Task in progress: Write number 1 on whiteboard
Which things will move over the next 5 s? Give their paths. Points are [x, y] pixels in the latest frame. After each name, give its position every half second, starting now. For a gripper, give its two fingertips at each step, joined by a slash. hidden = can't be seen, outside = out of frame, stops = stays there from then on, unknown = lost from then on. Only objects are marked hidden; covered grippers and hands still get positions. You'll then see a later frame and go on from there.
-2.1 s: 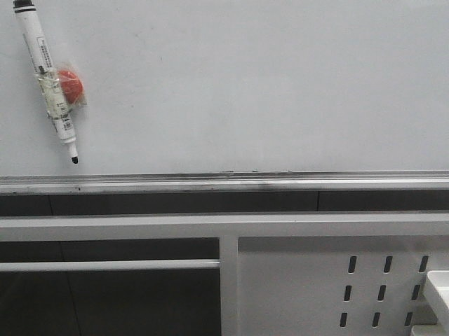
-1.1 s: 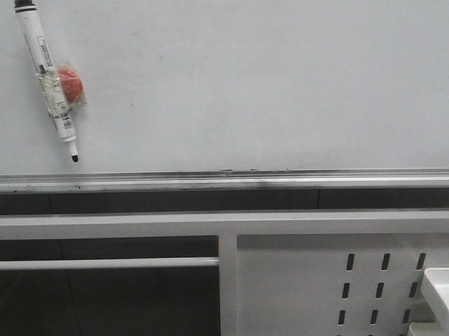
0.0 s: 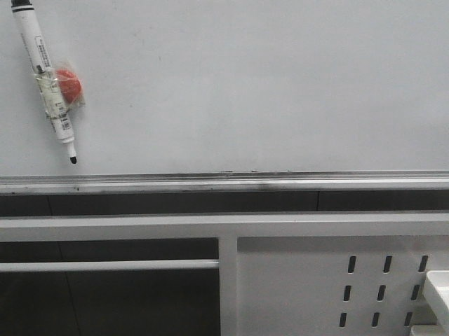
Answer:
white marker with taped red magnet: [51, 79] [51, 79] [51, 79] [51, 79] [51, 79] [57, 82] [97, 101] [140, 120] [175, 137] [198, 128] [200, 127]
robot's left gripper: outside outside outside [32, 156]/[61, 153] [57, 151]/[86, 145] [69, 137]/[78, 135] [108, 167]/[115, 168] [173, 208]/[178, 216] [143, 194]/[146, 204] [161, 170]/[163, 180] [161, 169]/[164, 179]
robot's right gripper: outside outside outside outside outside outside outside outside [278, 51]/[301, 33] [222, 84]/[246, 68] [232, 80]/[239, 74]

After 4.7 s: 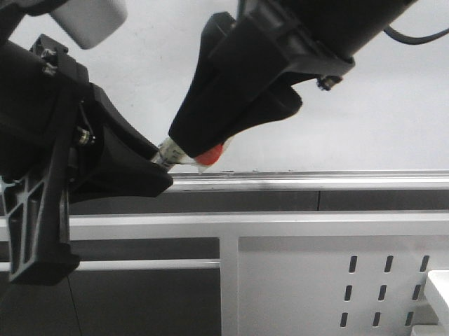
white marker with taped red magnet: [197, 127] [202, 127] [234, 54] [329, 7] [333, 18] [309, 41] [287, 82] [251, 96] [206, 77] [188, 67] [180, 64]
robot's left gripper: [161, 168]/[164, 178] [159, 165]/[164, 181] [95, 49]/[119, 68] outside outside outside outside [10, 11]/[11, 12] [109, 86]/[121, 117] [141, 98]/[153, 124] [148, 110]/[152, 120]
robot's right gripper: [220, 84]/[244, 68] [233, 81]/[240, 75] [249, 23]/[257, 19] outside outside outside [323, 72]/[333, 68] [293, 53]/[300, 50] [241, 23]/[248, 22] [228, 12]/[235, 10] [225, 9]/[235, 7]

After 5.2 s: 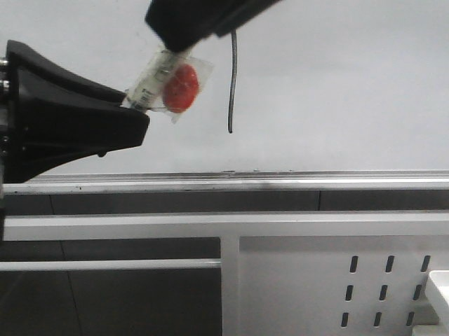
white marker with taped red magnet: [173, 62] [125, 87] [77, 112] [63, 91] [62, 78] [62, 78] [63, 78] [60, 82] stops
robot's left gripper: [134, 112]/[139, 120] [52, 117]/[58, 117] [55, 176]/[62, 176] [72, 130]/[80, 128] [73, 130]/[80, 128] [71, 129]/[83, 127] [74, 131]/[92, 128] [39, 136]/[56, 135] [16, 124]/[18, 124] [38, 124]/[38, 124] [68, 135]/[68, 135]

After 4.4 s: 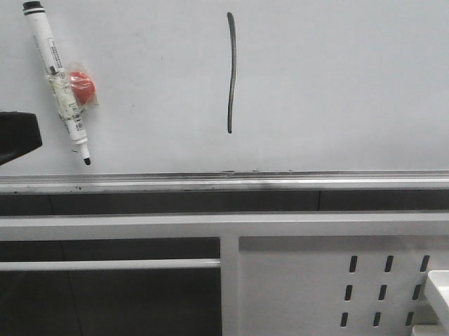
robot's left gripper: [28, 128]/[28, 128] [67, 130]/[67, 130] outside outside stops

